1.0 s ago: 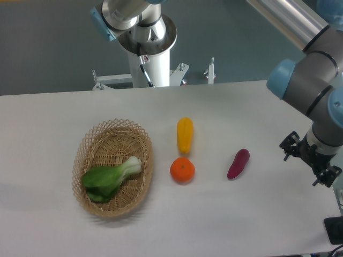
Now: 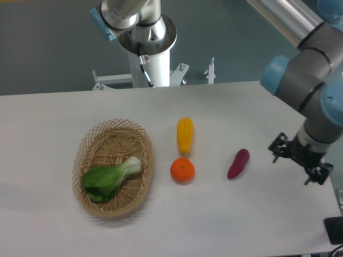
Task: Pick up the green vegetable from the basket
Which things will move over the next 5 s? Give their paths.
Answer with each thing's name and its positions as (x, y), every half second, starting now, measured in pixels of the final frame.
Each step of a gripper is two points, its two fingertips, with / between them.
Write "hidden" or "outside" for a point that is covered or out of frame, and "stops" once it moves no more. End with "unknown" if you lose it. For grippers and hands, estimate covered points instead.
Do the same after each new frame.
green bok choy: (109, 179) (109, 179) (109, 179) (109, 179) (109, 180) (108, 181) (108, 182) (113, 185) (148, 191) (191, 197) (235, 204)
gripper: (304, 179)/(274, 160) (239, 179)/(214, 157) (168, 189)/(148, 164) (138, 190)/(120, 168) (124, 183)/(107, 162) (125, 182)/(108, 161) (119, 175)/(114, 170) (117, 174)/(117, 173) (138, 179)/(138, 179) (192, 184)/(191, 184) (242, 187)/(241, 187)

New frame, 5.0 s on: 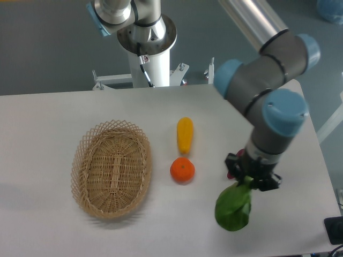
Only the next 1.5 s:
green bok choy: (235, 204) (253, 198) (272, 193) (286, 188)
gripper: (242, 187)/(241, 187) (278, 172)/(277, 172) (291, 172)/(290, 171) (297, 173)/(296, 172)

